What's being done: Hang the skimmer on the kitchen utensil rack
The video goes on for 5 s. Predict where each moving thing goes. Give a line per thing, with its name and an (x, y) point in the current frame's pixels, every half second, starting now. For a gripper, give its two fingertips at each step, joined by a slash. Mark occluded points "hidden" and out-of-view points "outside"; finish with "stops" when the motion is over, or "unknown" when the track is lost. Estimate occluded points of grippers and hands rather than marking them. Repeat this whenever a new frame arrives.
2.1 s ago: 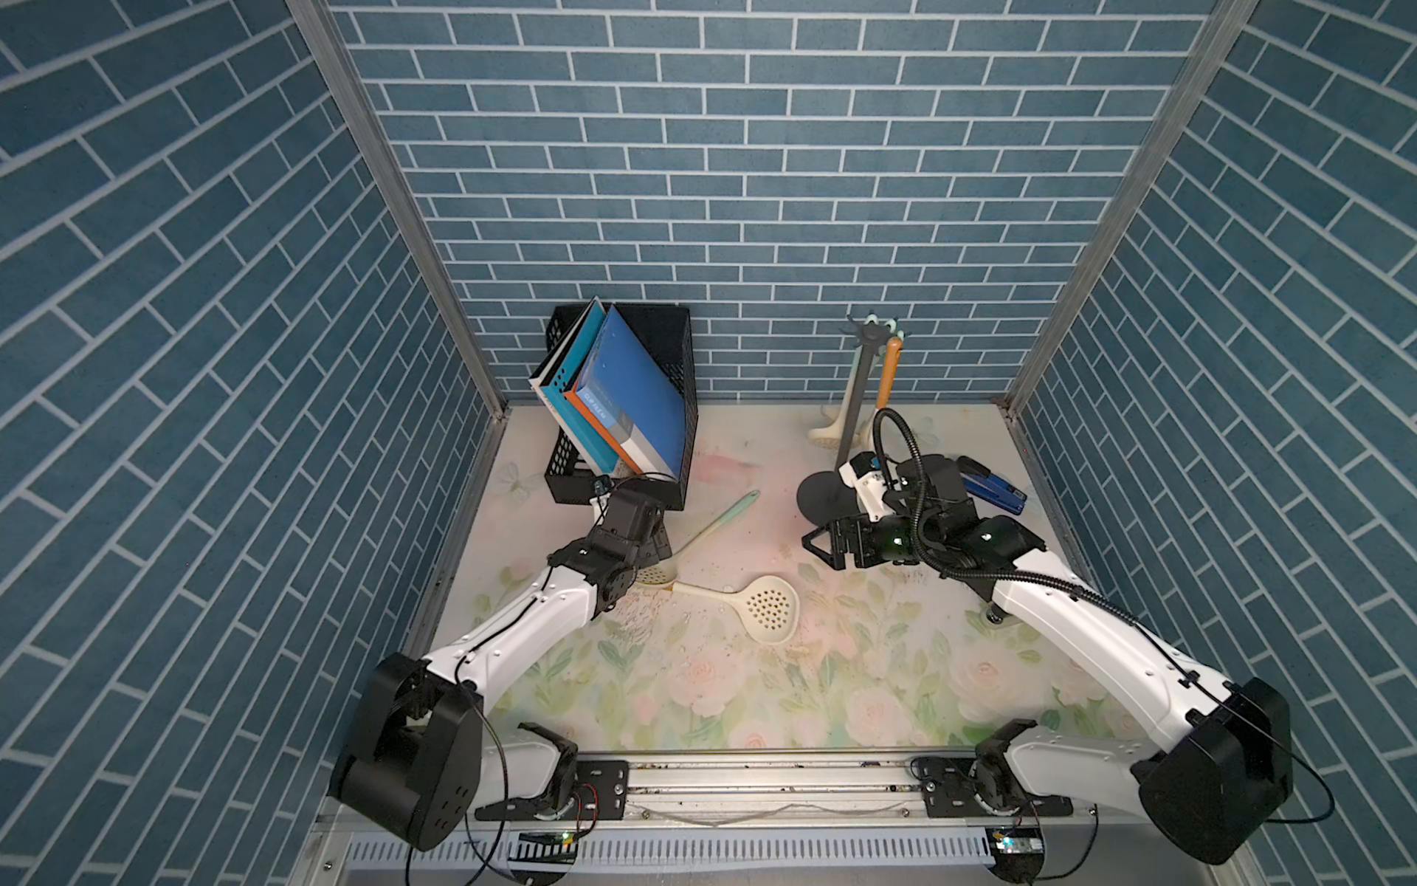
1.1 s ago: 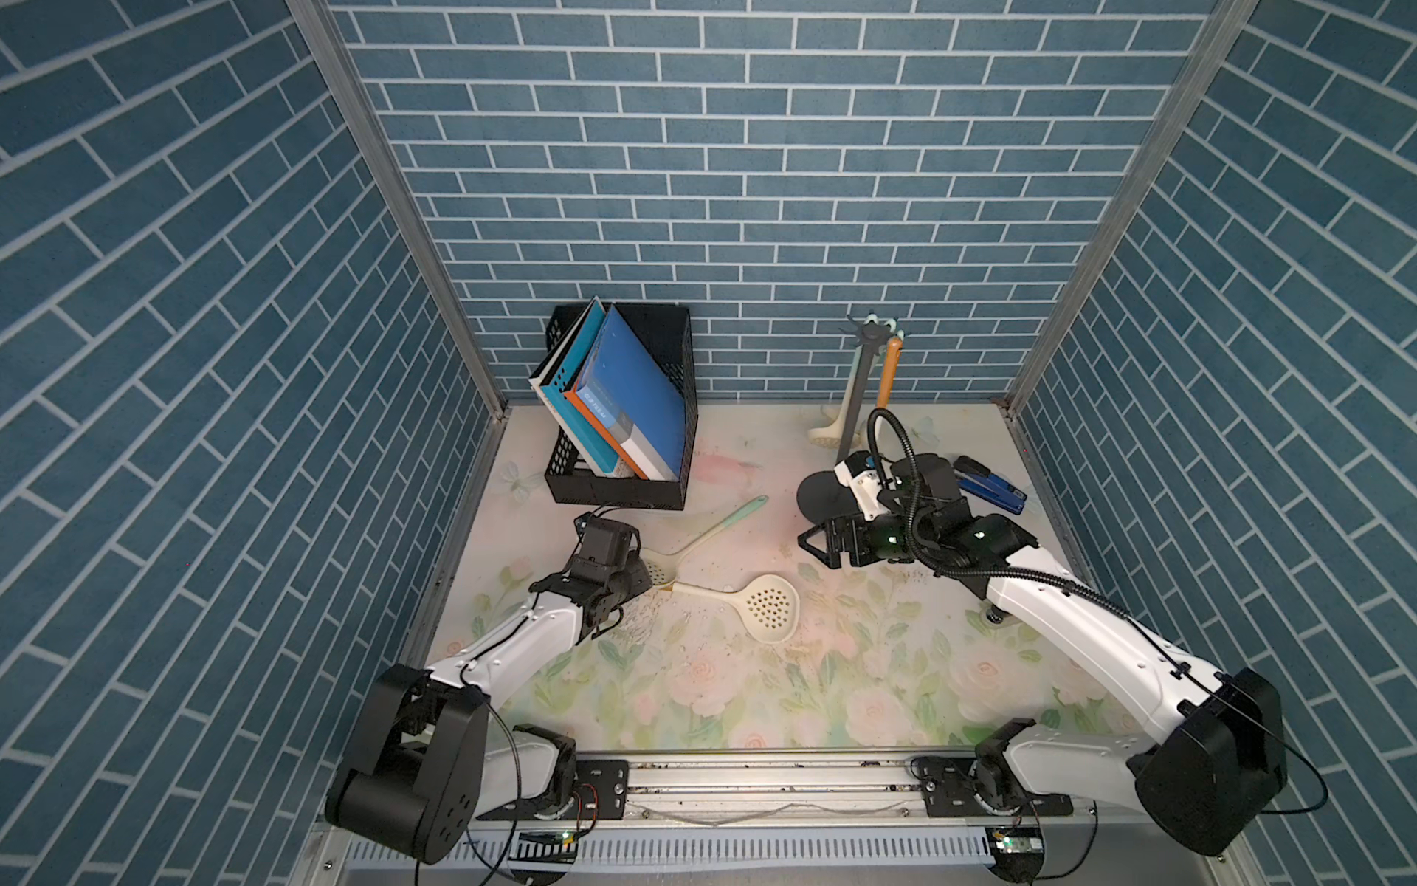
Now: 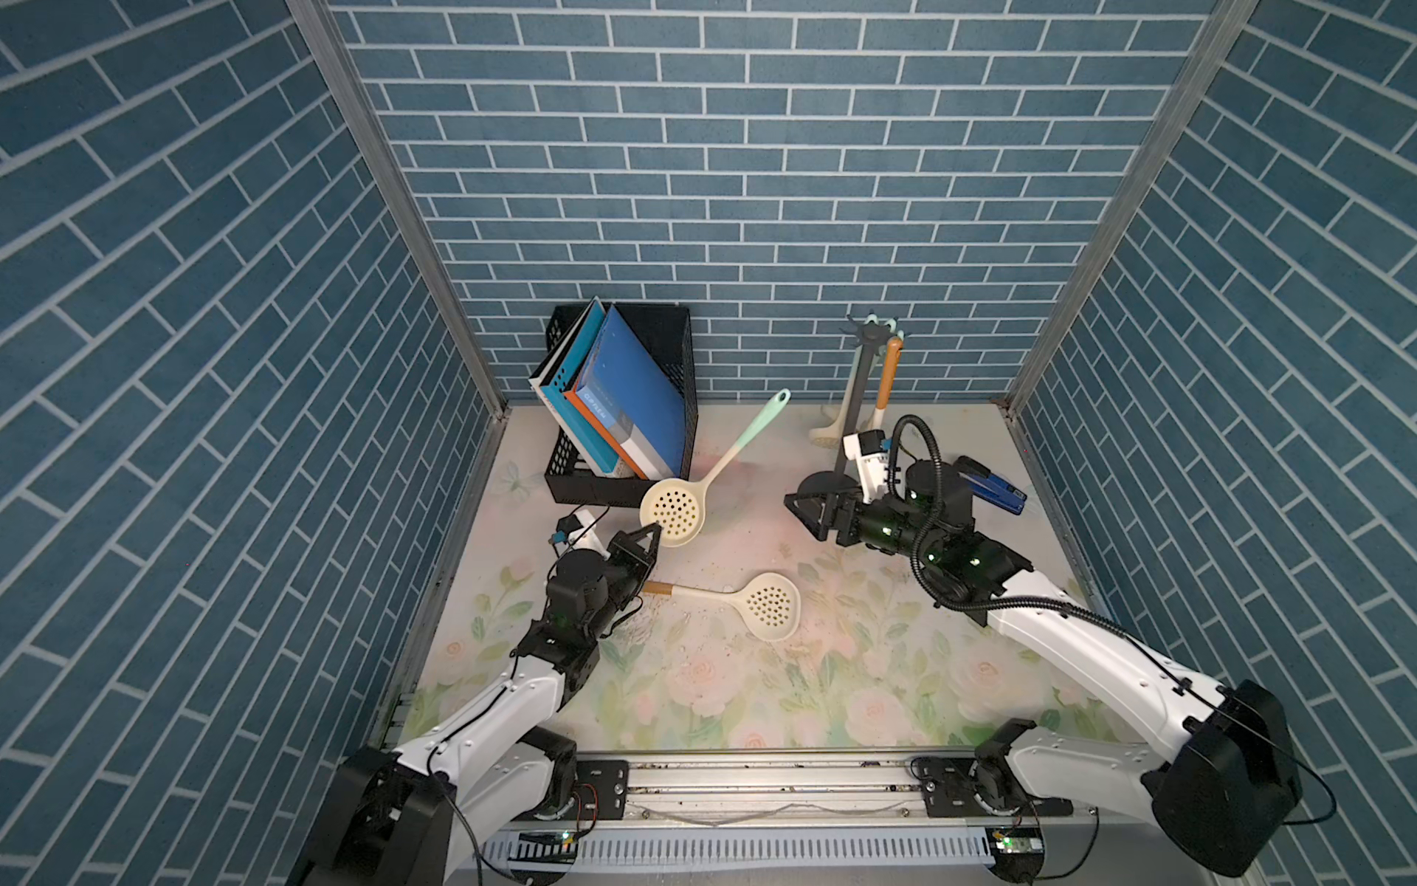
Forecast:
cream skimmer with mint green handle: (704, 481) (728, 454) (732, 443) (738, 432) (745, 431) (792, 411) (834, 409) (835, 446) (836, 472) (839, 483) (836, 486)
left gripper: (660, 532)/(655, 523) (693, 509)/(689, 501) (699, 497)/(694, 488) (701, 489)/(697, 480) (712, 505)/(713, 482) (696, 525)/(705, 492) stops
right gripper: (784, 498)/(819, 538) (757, 472)/(790, 516) (737, 442)/(768, 487) (742, 424)/(753, 442) (749, 419)/(756, 430) (797, 397)/(803, 408) (840, 389)/(847, 398) (839, 418)/(846, 427) (837, 444)/(844, 453) (839, 457)/(846, 466) (838, 459)/(844, 468)

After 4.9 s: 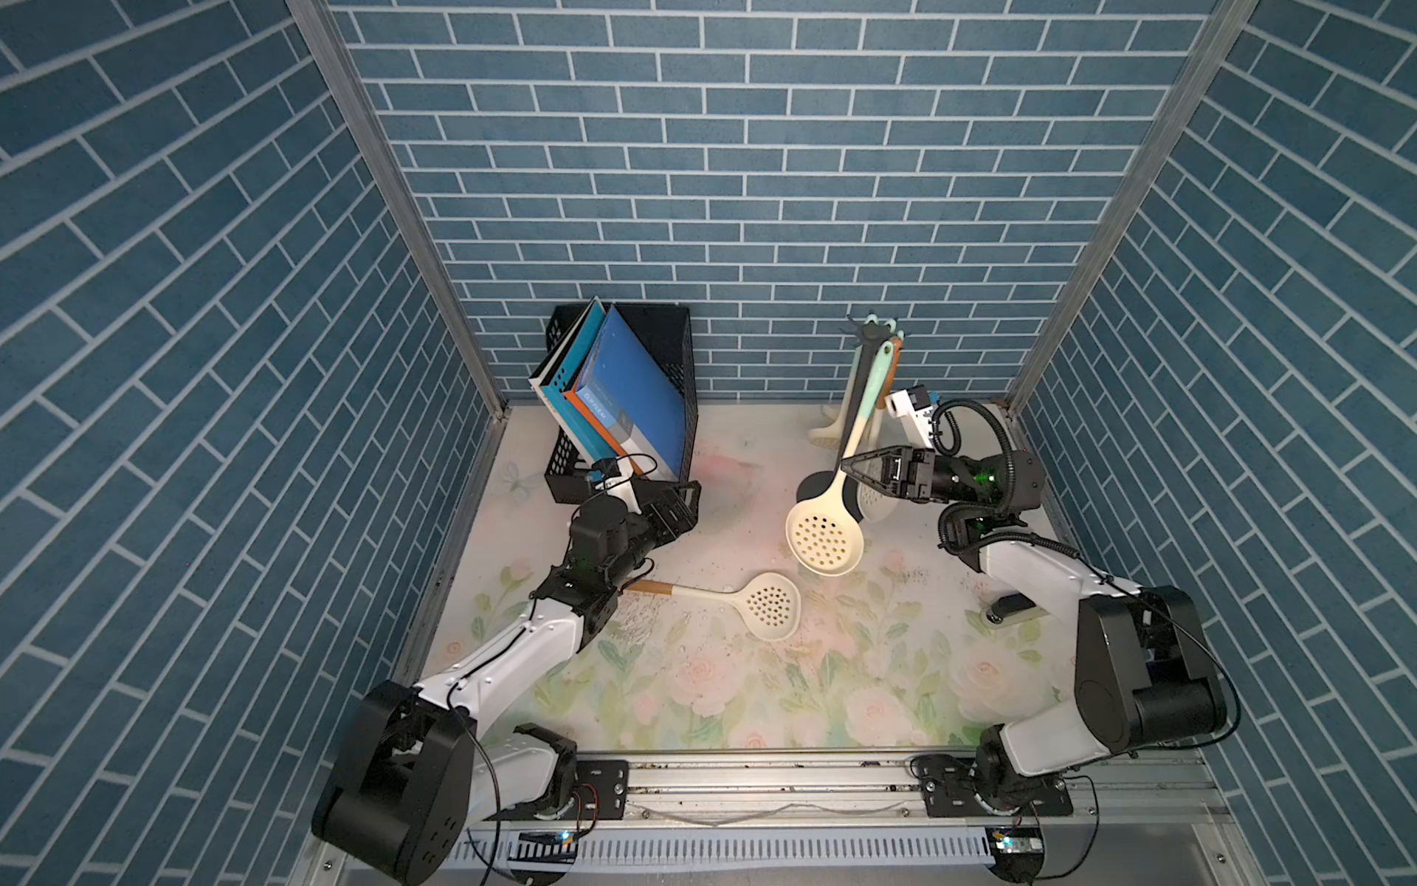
cream skimmer with mint green handle: (837, 485) (832, 490) (826, 485) (822, 481) (825, 472) (835, 466) (847, 462) stops
left gripper: (695, 518)/(700, 483) (695, 518)/(700, 483) (695, 518)/(700, 483) (697, 518)/(701, 481) (696, 522)/(700, 484) (703, 518)/(709, 480) (712, 512)/(721, 474) (726, 507)/(737, 470) (768, 476)/(784, 436) (815, 445)/(839, 412) (832, 436)/(855, 410)
right gripper: (839, 459)/(846, 467) (832, 461)/(839, 470) (828, 456)/(835, 465) (823, 458)/(827, 467) (816, 464)/(829, 478) (827, 486)/(837, 505) (842, 513)/(846, 536) (864, 538)/(861, 565) (914, 501)/(936, 538) stops

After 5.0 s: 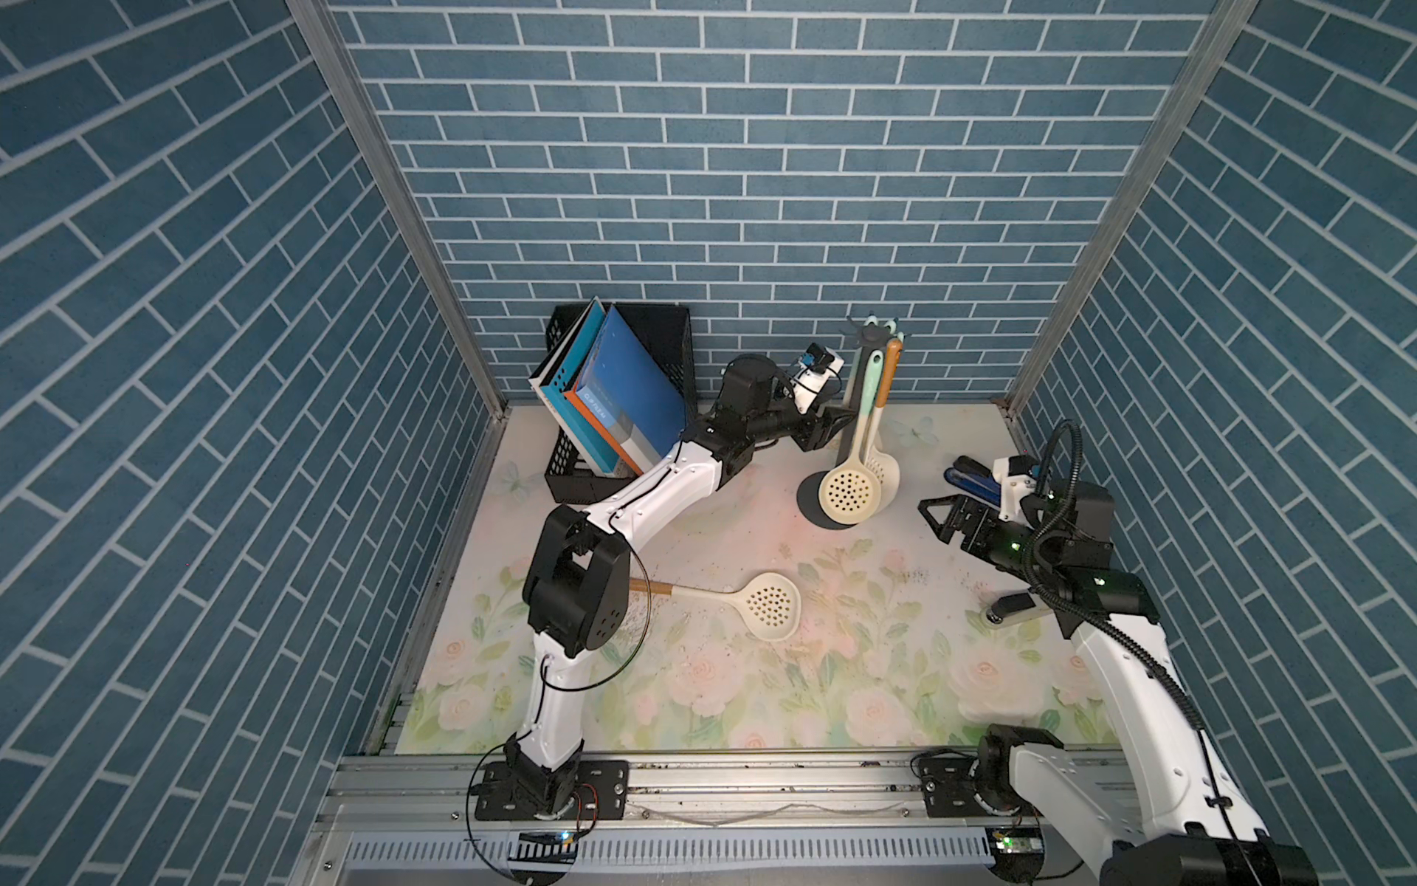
cream skimmer with mint green handle: (857, 456) (859, 455) (861, 454) (861, 455) (864, 455) (865, 450) (864, 443) (864, 436) (870, 430) (877, 425) (883, 419)
left gripper: (832, 436)/(855, 410) (841, 426)/(859, 401) (849, 416)/(864, 393) (854, 409)/(866, 391) (856, 408)/(867, 392) (856, 410)/(862, 394) (855, 413)/(852, 396) (855, 416)/(841, 399) (846, 419)/(812, 406) (837, 421)/(782, 413) (828, 423)/(753, 421)

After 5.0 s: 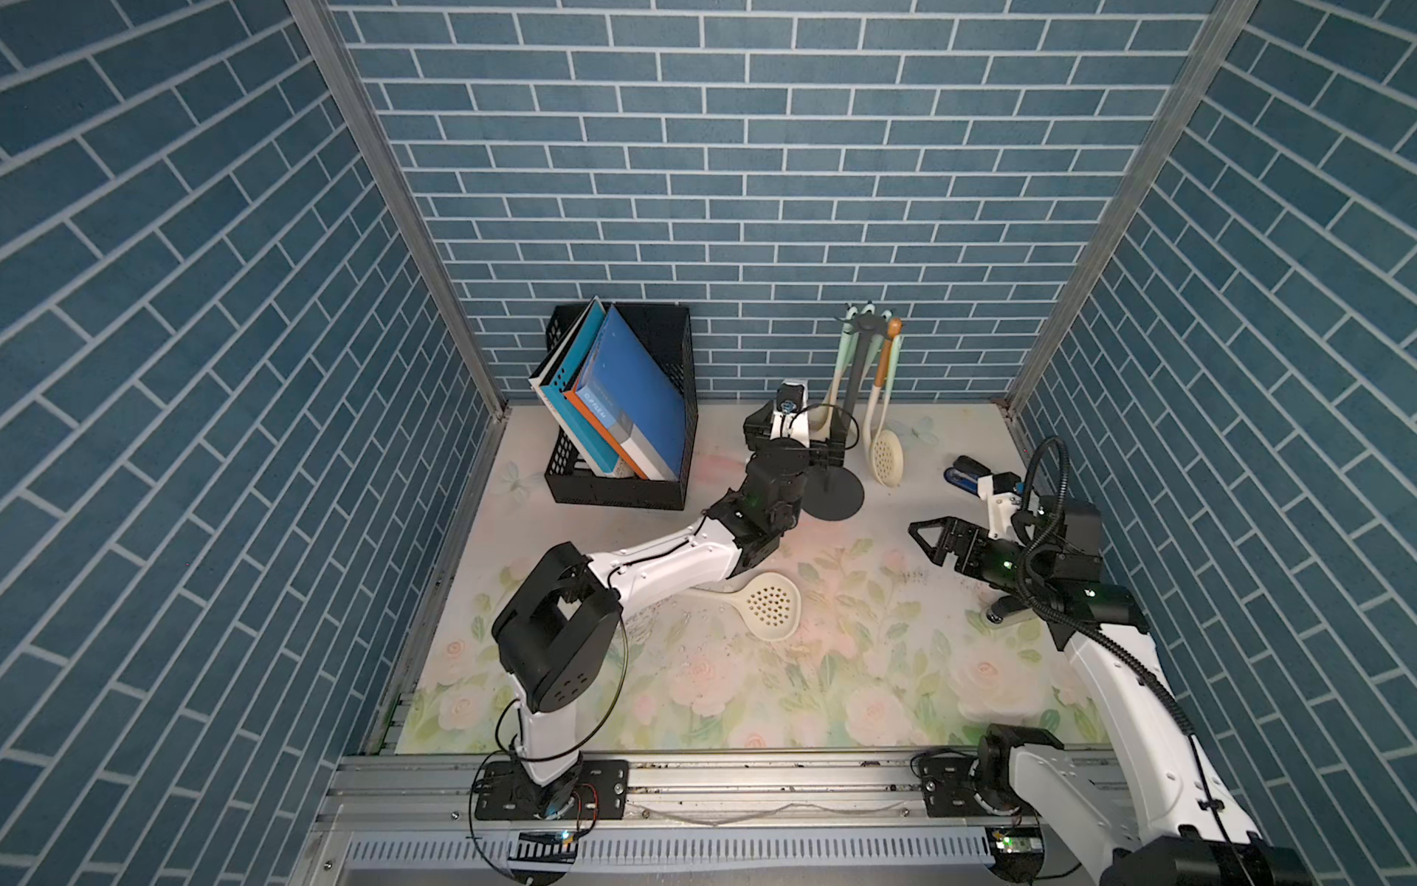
cream skimmer with wooden handle: (724, 598) (724, 598) (724, 598) (724, 598) (724, 598) (724, 598) (724, 598) (722, 605) (745, 626) (761, 633) (743, 578)
left gripper: (828, 423)/(753, 421) (732, 465)/(679, 451) (637, 508)/(606, 481) (607, 534)/(582, 507) (614, 539)/(595, 507) (607, 546)/(587, 513) (604, 550)/(585, 518) (606, 548)/(586, 517) (610, 545)/(592, 514) (622, 541)/(615, 509) (651, 545)/(659, 509)
right gripper: (908, 527)/(934, 563) (820, 549)/(849, 576) (733, 571)/(763, 589) (673, 589)/(695, 611) (673, 589)/(695, 613) (675, 584)/(693, 605) (668, 580)/(684, 598) (668, 580)/(680, 596) (695, 591)/(706, 606) (718, 579)/(729, 591) (734, 517)/(747, 524)

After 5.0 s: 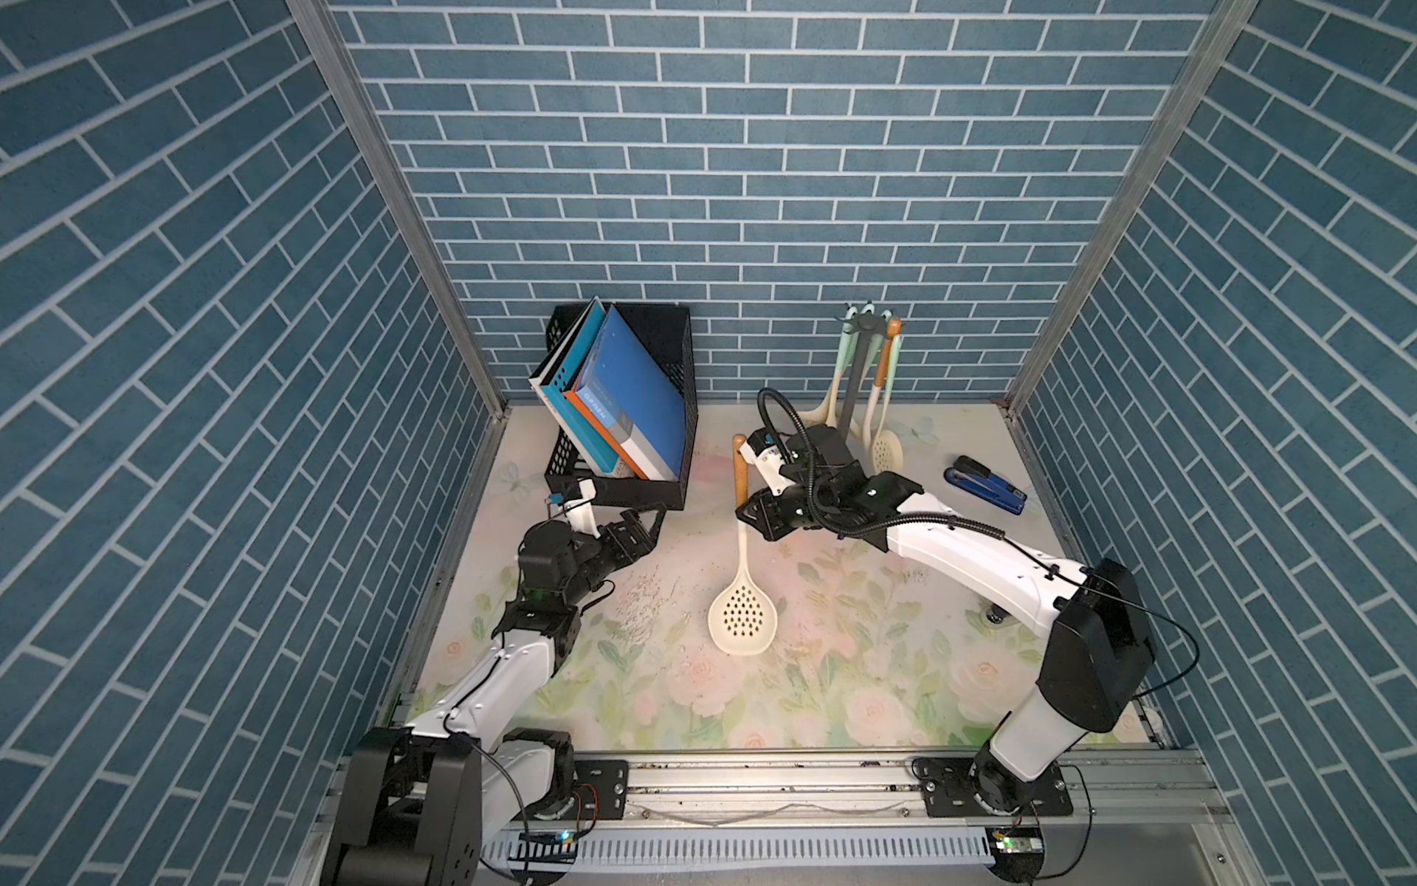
cream skimmer with wooden handle: (742, 574) (747, 552) (758, 533) (762, 523) (764, 521) (773, 519) (796, 513) (808, 509) (830, 481) stops
left gripper: (653, 545)/(662, 509) (696, 559)/(715, 524) (731, 569)/(751, 541) (734, 564)/(750, 543) (743, 554)/(749, 545) (754, 555)/(759, 547) (775, 554)/(776, 541) (790, 554)/(772, 525) (784, 530)/(755, 500) (777, 523)/(738, 501) (773, 516)/(734, 497)
right gripper: (735, 512)/(748, 518) (749, 490)/(758, 499) (765, 471)/(773, 480) (777, 458)/(784, 467) (782, 461)/(796, 478) (794, 481)/(817, 510) (789, 480)/(800, 498) (804, 474)/(810, 487) (827, 447)/(832, 456) stops

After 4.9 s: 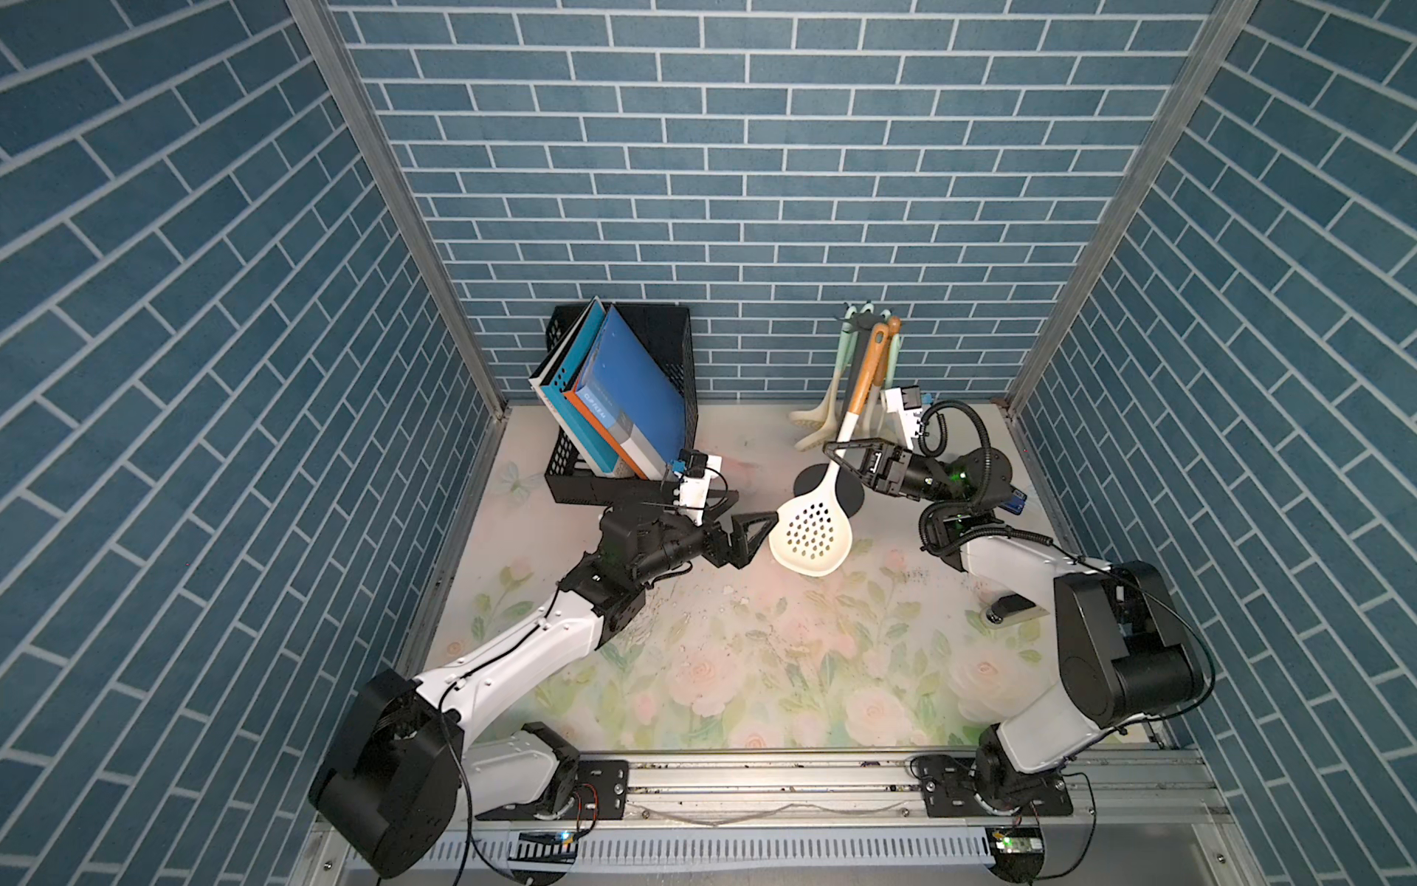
left gripper: (777, 516)/(740, 496) (762, 514)/(720, 498) (751, 512)/(708, 500) (739, 508)/(699, 506) stops

